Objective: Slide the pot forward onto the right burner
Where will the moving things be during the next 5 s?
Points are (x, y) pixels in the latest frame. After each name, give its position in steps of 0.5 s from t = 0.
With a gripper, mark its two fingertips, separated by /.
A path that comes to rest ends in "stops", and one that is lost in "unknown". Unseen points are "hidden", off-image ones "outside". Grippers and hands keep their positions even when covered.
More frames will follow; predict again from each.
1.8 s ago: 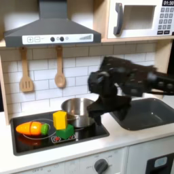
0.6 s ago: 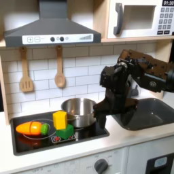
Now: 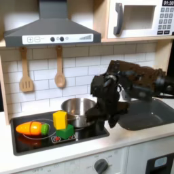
gripper: (100, 126)/(107, 124) (98, 119)/(98, 119) (91, 111)/(91, 111) (82, 99)/(82, 99) (76, 83)/(76, 83) (75, 73)/(75, 73) (68, 64)/(68, 64) (64, 53)/(64, 53) (62, 50)/(62, 50) (62, 45)/(62, 45) (60, 43)/(60, 43)

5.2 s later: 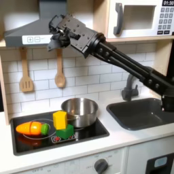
gripper: (59, 43)/(59, 43) (54, 42)/(54, 42) (56, 43)/(56, 43) (70, 56)/(70, 56) (68, 77)/(68, 77) (69, 98)/(69, 98) (75, 111)/(75, 111) (75, 119)/(75, 119) (74, 124)/(75, 124) (70, 123)/(78, 121) (67, 125)/(81, 119)

